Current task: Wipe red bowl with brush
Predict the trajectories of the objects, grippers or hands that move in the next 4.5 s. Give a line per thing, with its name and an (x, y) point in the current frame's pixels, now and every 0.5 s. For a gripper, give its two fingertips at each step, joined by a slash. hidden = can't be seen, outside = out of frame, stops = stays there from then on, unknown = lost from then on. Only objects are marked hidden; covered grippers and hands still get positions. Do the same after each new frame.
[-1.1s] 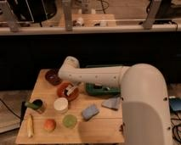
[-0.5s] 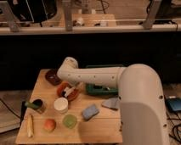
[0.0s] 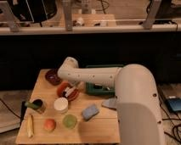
white brush with black bristles: (71, 91) (68, 90) (65, 90) (64, 90) (67, 89) (70, 89) (68, 87) (63, 88) (59, 90) (61, 91)
robot's right gripper: (78, 89)/(77, 88) (78, 85)/(77, 85) (72, 85)/(72, 84) (71, 88)/(70, 87) (75, 89)/(74, 88) (79, 87)/(78, 86) (75, 84)/(75, 84) (69, 83)/(68, 82) (66, 86)/(66, 85) (72, 88)/(71, 88)

